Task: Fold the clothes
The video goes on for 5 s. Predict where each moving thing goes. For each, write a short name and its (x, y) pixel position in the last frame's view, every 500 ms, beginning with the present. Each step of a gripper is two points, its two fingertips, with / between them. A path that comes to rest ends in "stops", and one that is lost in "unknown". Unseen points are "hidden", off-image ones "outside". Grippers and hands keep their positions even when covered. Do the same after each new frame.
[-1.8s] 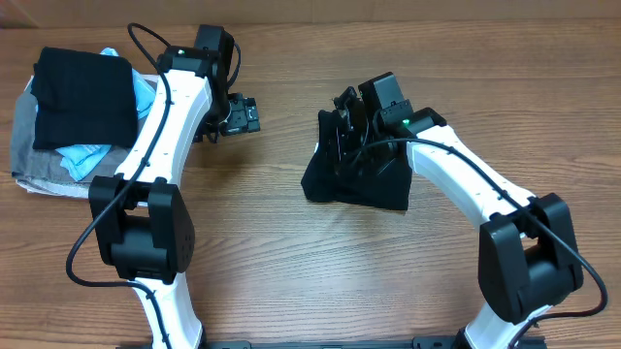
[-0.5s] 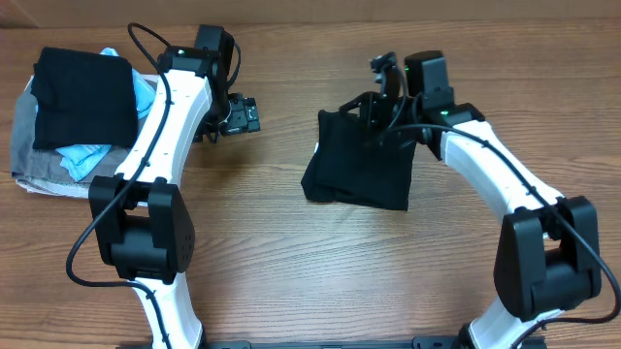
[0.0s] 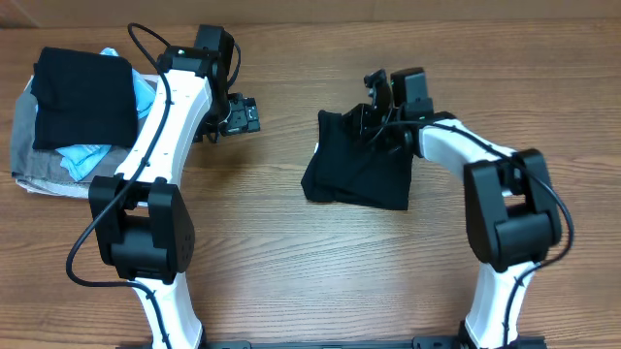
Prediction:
robot's left gripper: (202, 138)/(247, 129) (202, 138)/(247, 129) (202, 138)/(247, 129) (202, 138)/(247, 129) (203, 134)/(248, 125) (278, 104)/(319, 96) (356, 85)/(366, 86) (344, 111)/(350, 111) (337, 125)/(342, 126) (315, 72)/(345, 75) (304, 129)/(349, 136)
robot's right gripper: (339, 125)/(339, 125) (342, 112)/(345, 113) (462, 100)/(495, 127) (526, 129)/(564, 162) stops

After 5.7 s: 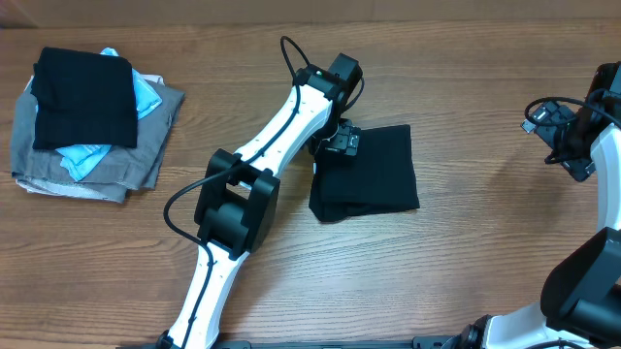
folded black garment: (364, 172) (364, 172) (364, 172) (361, 172) (350, 172) (317, 158) (259, 134) (180, 111) (131, 102) (101, 83) (85, 89)
robot's left gripper: (303, 144)/(345, 151) (304, 142)/(345, 148) (314, 145)/(342, 148) (326, 147)/(335, 148) (318, 150)/(319, 150) (291, 122)/(292, 122) (234, 95)/(236, 95) (168, 77)/(169, 76) (107, 74)/(108, 73) (54, 75)/(55, 74) (26, 90)/(26, 88)

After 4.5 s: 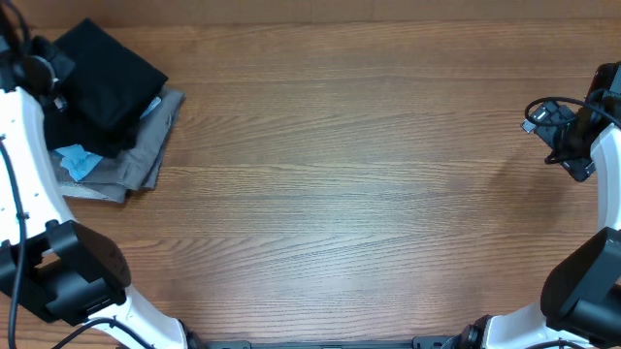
folded black garment: (101, 83) (85, 89) (82, 97) (82, 108) stops
robot's left gripper: (54, 75)/(55, 74) (26, 90)/(26, 88) (18, 101)/(20, 98) (3, 121)/(26, 87) (55, 86)/(55, 85) (94, 86)/(94, 86) (105, 73)/(106, 71) (115, 49)/(116, 48) (144, 89)/(193, 68) stops

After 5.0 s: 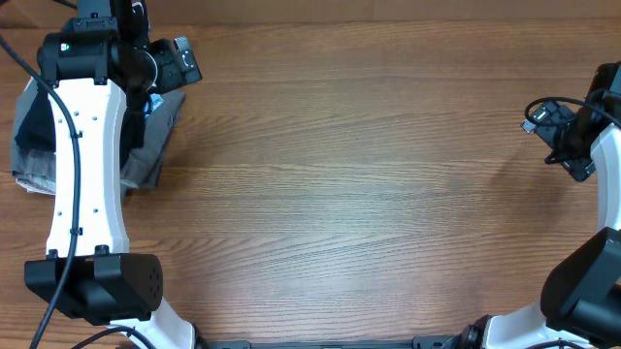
robot's right gripper: (528, 129)/(565, 162) (528, 93)/(578, 125) (532, 177)/(596, 184) (561, 293)/outside (528, 278)/(587, 279) (493, 222)/(545, 221) (481, 190)/(530, 184) (465, 188)/(511, 182) (451, 190)/(496, 187) (438, 197)/(488, 194) (436, 199)/(485, 195)

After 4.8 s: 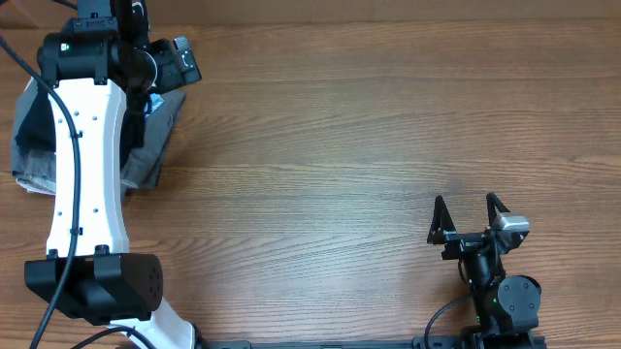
robot's left gripper: (141, 90)/(190, 69) (141, 90)/(190, 69) (141, 90)/(190, 69) (141, 90)/(190, 69) (139, 89)/(190, 67) (58, 108)/(132, 84) (11, 251)/(101, 237) (76, 347)/(152, 334) (123, 338)/(184, 325) (136, 261)/(187, 248) (155, 208)/(200, 201)

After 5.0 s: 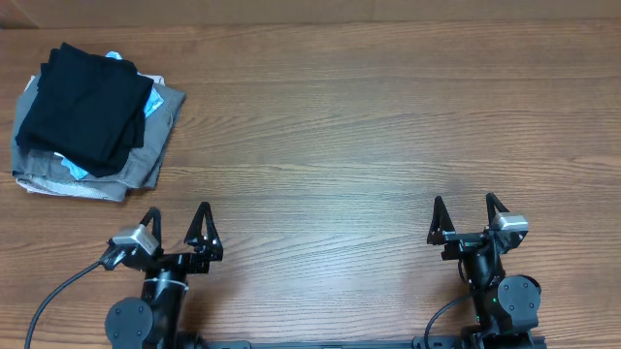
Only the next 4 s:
robot's left gripper: (155, 208)/(200, 201) (166, 204)/(209, 198) (174, 204)/(225, 206) stops

